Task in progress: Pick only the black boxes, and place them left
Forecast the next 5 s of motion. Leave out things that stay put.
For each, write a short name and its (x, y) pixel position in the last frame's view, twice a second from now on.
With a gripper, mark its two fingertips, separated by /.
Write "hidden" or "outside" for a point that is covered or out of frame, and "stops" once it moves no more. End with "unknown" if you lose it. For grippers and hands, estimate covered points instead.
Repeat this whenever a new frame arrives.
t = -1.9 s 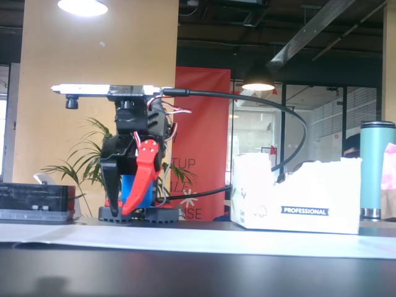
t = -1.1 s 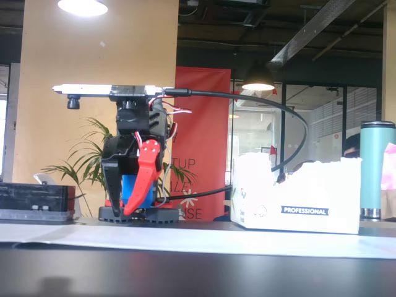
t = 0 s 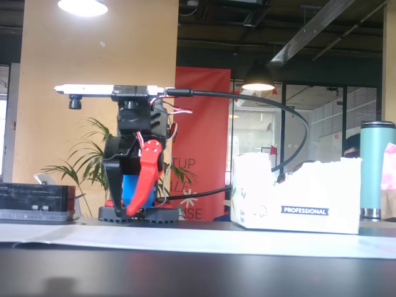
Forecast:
gripper: (123, 224)/(123, 224) (123, 184)/(169, 185) (124, 132)/(173, 133) (124, 133)/(173, 135) (124, 133)/(173, 135) (124, 127)/(173, 128) (124, 113)/(174, 114) (124, 113)/(174, 114) (124, 113)/(174, 114) (124, 113)/(174, 114) (124, 109)/(174, 110)

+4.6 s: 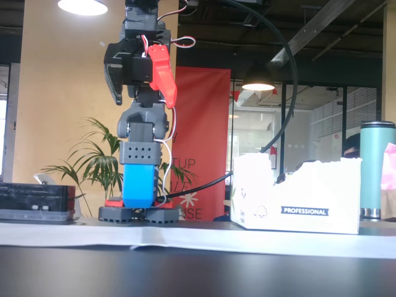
black and white box: hidden hidden hidden hidden hidden (23, 198) (46, 200) (54, 200) (54, 200) (54, 200) (55, 196)
green block: hidden hidden hidden (68, 218) (107, 220) (146, 221) (170, 222) (178, 223) stops
yellow block: hidden hidden hidden hidden hidden (20, 229) (50, 230) (60, 231) stops
gripper: (124, 113)/(174, 114) (125, 94)/(175, 95) (125, 86)/(175, 88) (106, 68)/(158, 69) (106, 47)/(159, 48) (85, 42)/(138, 42) (83, 38)/(137, 38) (80, 53)/(134, 52) (36, 89)/(90, 98) outside/(56, 127) (21, 137)/(107, 154)

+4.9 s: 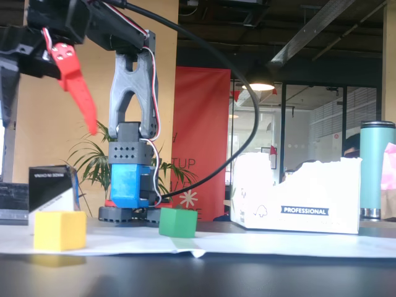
black and white box: (54, 200) (60, 177) (65, 155) (85, 140) (164, 160) (244, 180) (308, 196) stops
green block: (178, 223) (184, 223) (189, 223) (197, 223) (215, 224) (233, 225) (250, 225) (265, 226) (279, 227) (295, 227) (310, 228)
yellow block: (60, 231) (67, 231) (75, 231) (85, 232) (110, 232) (135, 233) (159, 233) (178, 234) (197, 235) (218, 236) (238, 236)
red block: hidden hidden hidden (3, 225) (20, 225) (37, 226) (54, 227) (72, 227) (90, 228) (110, 228) (129, 229)
gripper: (10, 132)/(94, 151) (22, 185)/(110, 199) (28, 226)/(60, 229) (77, 150)/(106, 153) (262, 118)/(288, 110) (310, 137)/(329, 130) (298, 159)/(336, 153) (284, 120)/(330, 116) (154, 91)/(229, 103) (50, 90)/(141, 110) outside/(60, 119)

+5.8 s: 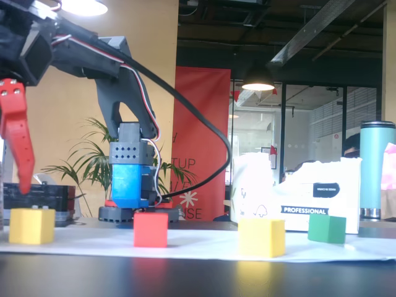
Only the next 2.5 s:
black and white box: (0, 197) hidden (24, 141) (179, 79) (286, 95) (283, 141)
green block: (327, 229) (338, 229) (347, 230) (359, 230) (370, 230) (376, 231)
yellow block: (262, 238) (275, 238) (288, 239) (304, 239) (318, 240) (326, 240)
red block: (151, 230) (164, 230) (176, 231) (191, 231) (204, 232) (211, 232)
yellow block: (32, 226) (46, 226) (57, 227) (72, 227) (85, 228) (93, 228)
gripper: outside/(21, 213) outside (5, 163)/(37, 167) (169, 96)/(197, 92) (300, 104)/(318, 95) (274, 159)/(301, 152)

